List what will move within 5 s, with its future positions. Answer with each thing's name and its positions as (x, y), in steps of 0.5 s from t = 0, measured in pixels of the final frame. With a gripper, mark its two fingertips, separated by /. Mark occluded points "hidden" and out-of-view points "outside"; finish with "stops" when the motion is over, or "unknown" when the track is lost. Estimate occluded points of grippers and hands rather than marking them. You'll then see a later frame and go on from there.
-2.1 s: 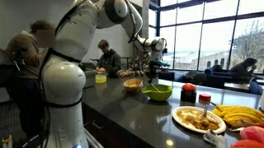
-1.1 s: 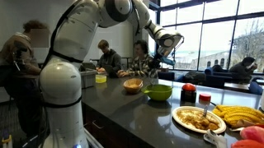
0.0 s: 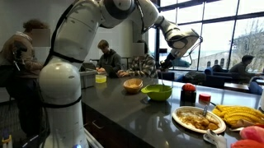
metal spoon: (163, 81) (164, 83) (164, 83) (160, 84) (158, 85) (161, 84) (166, 81) (162, 81) (158, 84) stops
gripper: (161, 71)/(161, 71) (162, 75)/(162, 75) (161, 74)/(161, 74) (154, 75)/(154, 75) (153, 78)/(153, 78) (162, 79)/(162, 79) (163, 71)/(162, 71) (156, 69)/(156, 69) (155, 72)/(155, 72) (152, 69)/(152, 69) (154, 71)/(154, 71)

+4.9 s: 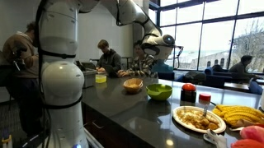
metal spoon: (156, 85) (156, 85) (161, 86) (161, 82) (157, 83) (157, 85) (159, 85) (161, 84) (158, 85) (160, 86) (164, 86)
gripper: (154, 71)/(154, 71) (156, 74)/(156, 74) (163, 76)/(162, 76) (160, 69)/(160, 69) (153, 71)/(153, 71) (155, 75)/(155, 75) (159, 76)/(158, 76) (162, 74)/(161, 74) (157, 75)/(156, 75) (161, 77)/(161, 76) (166, 77)/(165, 77)

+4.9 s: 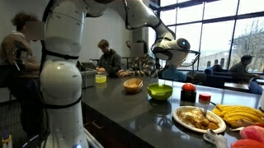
metal spoon: (163, 86) (167, 87) (158, 86) (156, 86) (159, 86) (158, 84) (157, 83) (156, 84) (160, 85) (163, 84) (164, 82)
gripper: (165, 77)/(165, 77) (168, 77)/(168, 77) (160, 76)/(160, 76) (155, 77)/(155, 77) (160, 79)/(159, 79) (161, 75)/(160, 75) (158, 75)/(157, 75) (157, 76)/(157, 76) (162, 74)/(161, 74) (165, 73)/(165, 73) (166, 70)/(166, 70)

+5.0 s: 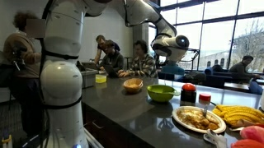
metal spoon: (164, 82) (162, 82) (158, 84) (165, 85) (169, 87) (169, 84) (167, 85) (165, 86) (163, 87) stops
gripper: (166, 70)/(166, 70) (168, 69)/(168, 69) (166, 70)/(166, 70) (174, 74)/(173, 74) (173, 76)/(173, 76) (169, 74)/(169, 74) (166, 70)/(165, 70) (160, 77)/(160, 77) (164, 79)/(164, 79) (172, 76)/(171, 76) (164, 75)/(163, 75)

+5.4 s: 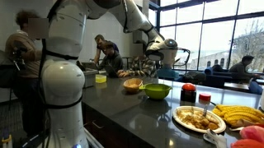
metal spoon: (163, 87) (159, 86) (156, 86) (153, 86) (154, 86) (155, 82) (150, 81) (150, 83) (149, 83) (150, 84) (155, 84)
gripper: (164, 78)/(164, 78) (166, 76)/(165, 76) (155, 76)/(155, 76) (153, 76)/(152, 76) (157, 75)/(157, 75) (157, 70)/(157, 70) (153, 63)/(153, 63) (154, 63)/(153, 63) (155, 64)/(155, 64) (158, 66)/(158, 66) (158, 67)/(158, 67)

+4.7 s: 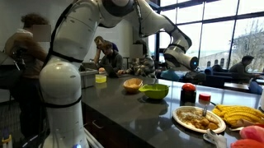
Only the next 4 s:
metal spoon: (151, 84) (157, 84) (162, 84) (166, 84) (166, 84) (163, 83) (161, 81) (159, 80) (158, 79)
gripper: (159, 66)/(159, 66) (157, 69)/(157, 69) (161, 71)/(161, 71) (162, 72)/(161, 72) (162, 74)/(162, 74) (157, 69)/(157, 69) (151, 66)/(151, 66) (154, 63)/(152, 65) (155, 62)/(151, 65)

